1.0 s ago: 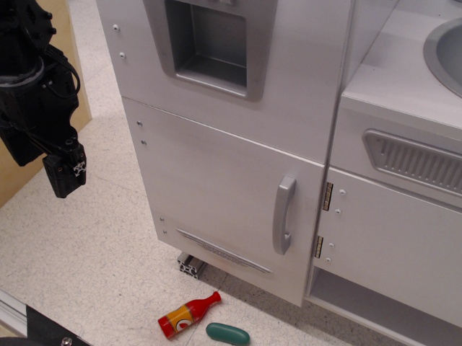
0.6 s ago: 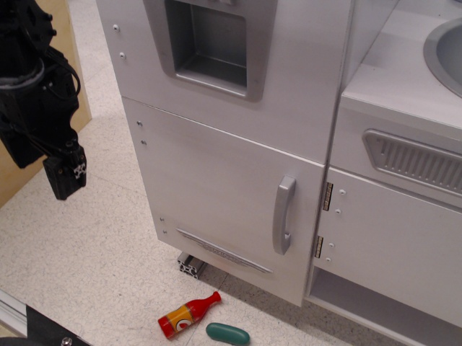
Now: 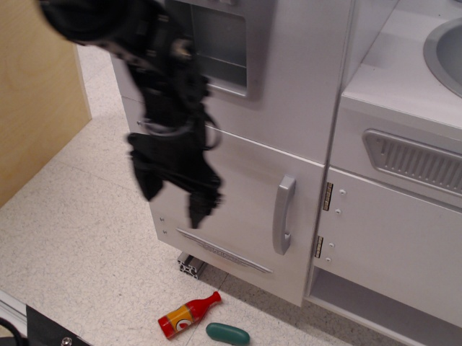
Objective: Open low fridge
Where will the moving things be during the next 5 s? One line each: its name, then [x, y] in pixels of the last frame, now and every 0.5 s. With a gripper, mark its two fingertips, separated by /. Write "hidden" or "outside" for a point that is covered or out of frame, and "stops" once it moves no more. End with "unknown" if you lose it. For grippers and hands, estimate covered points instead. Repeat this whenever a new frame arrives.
white lower fridge door: [224, 200] [224, 200] [224, 200] [224, 200] [221, 203] [214, 210] [206, 218] [200, 223] [200, 223] [174, 234] [128, 240]
black robot gripper: [149, 200]/[195, 227] [218, 199]/[266, 220] [248, 201]/[297, 219] [257, 207]/[291, 220] [262, 207]/[283, 217] [248, 193]/[278, 210] [234, 179]/[272, 203] [224, 172]/[270, 202] [234, 195]/[279, 227] [198, 219]/[237, 251] [137, 226]/[171, 258]

